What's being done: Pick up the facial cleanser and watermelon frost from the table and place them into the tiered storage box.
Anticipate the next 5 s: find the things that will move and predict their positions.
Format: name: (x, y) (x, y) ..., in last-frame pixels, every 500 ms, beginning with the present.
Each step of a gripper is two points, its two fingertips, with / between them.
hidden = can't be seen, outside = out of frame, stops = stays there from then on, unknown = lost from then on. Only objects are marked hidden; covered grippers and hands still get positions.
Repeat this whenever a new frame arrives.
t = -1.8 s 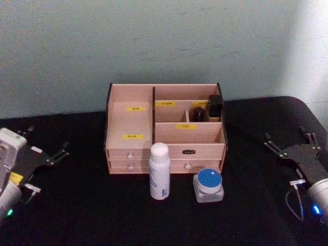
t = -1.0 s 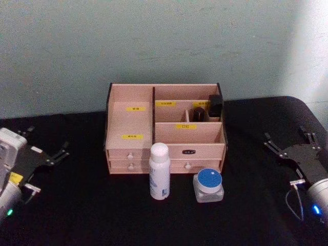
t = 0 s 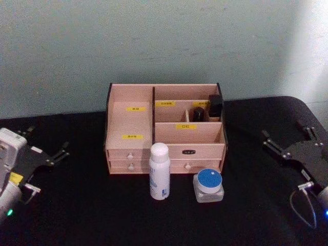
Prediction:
robot's right gripper: (266, 133)/(298, 123) (228, 162)/(257, 144) (202, 187)/(227, 164) (186, 186)/(210, 164) (174, 178)/(198, 156) (164, 178)/(187, 156) (156, 177)/(179, 155) (151, 174)/(174, 152) (146, 174)/(169, 153) stops

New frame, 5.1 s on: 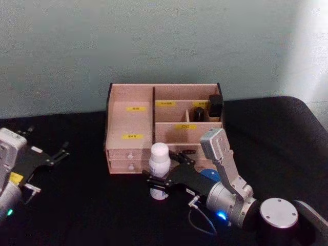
white cleanser bottle: (159, 171) (159, 171) (160, 170) (161, 170) (163, 167) (169, 140) (174, 110) (175, 94) (178, 90) (180, 90) (182, 92)
robot's right gripper: (145, 172)/(168, 153) (145, 172)/(168, 153) (146, 170)/(166, 154) (149, 168)/(163, 156) (150, 166)/(164, 155) (159, 142)/(174, 132) (163, 103)/(179, 96) (165, 87)/(181, 81) (167, 84)/(183, 79) (171, 84)/(187, 79) (172, 86)/(187, 81)

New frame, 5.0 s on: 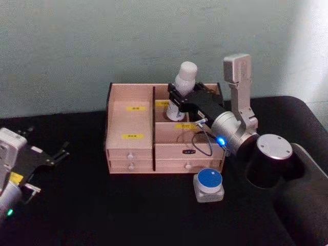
white cleanser bottle: (182, 92) (180, 97) (178, 103) (177, 108) (175, 109) (173, 107) stops
robot's right gripper: (172, 86)/(187, 81) (171, 93)/(186, 87) (168, 101)/(183, 95) (167, 106)/(182, 100) (167, 107)/(181, 101) (163, 109)/(186, 99) (163, 106)/(189, 95) (176, 98)/(204, 86) (204, 110)/(233, 96) (220, 135)/(249, 119) (228, 162)/(256, 143)

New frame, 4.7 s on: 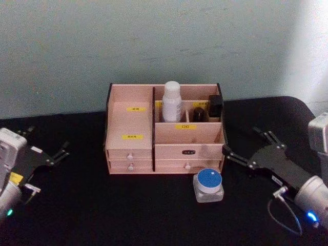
robot's right gripper: (226, 149)/(254, 131) (227, 170)/(254, 151) (222, 184)/(248, 163) (215, 192)/(239, 171) (212, 188)/(235, 168) (211, 187)/(234, 167) (209, 193)/(231, 172) (208, 196)/(230, 175) (207, 198)/(228, 177) stops

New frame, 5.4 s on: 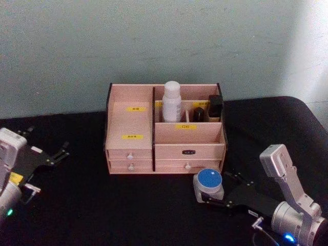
robot's right gripper: (204, 195)/(226, 175) (202, 193)/(224, 174) (202, 192)/(224, 173) (203, 190)/(225, 172) (202, 191)/(224, 172) (202, 191)/(224, 173) (203, 190)/(223, 173) (205, 188)/(220, 175) (205, 188)/(220, 175) (206, 185)/(221, 172) (205, 185)/(220, 172)

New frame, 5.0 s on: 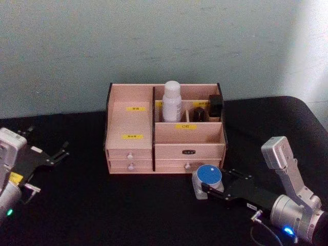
cream jar with blue lid: (208, 182) (201, 182) (188, 176) (174, 160) (161, 145) (149, 132) (141, 125) (137, 123) (133, 121) (131, 121) (130, 122)
robot's right gripper: (205, 185)/(220, 172) (199, 186)/(213, 172) (185, 179)/(199, 164) (169, 163)/(184, 148) (158, 148)/(173, 134) (145, 135)/(161, 121) (137, 126)/(153, 113) (134, 122)/(149, 110) (129, 122)/(145, 110) (126, 122)/(141, 111) (126, 123)/(141, 112)

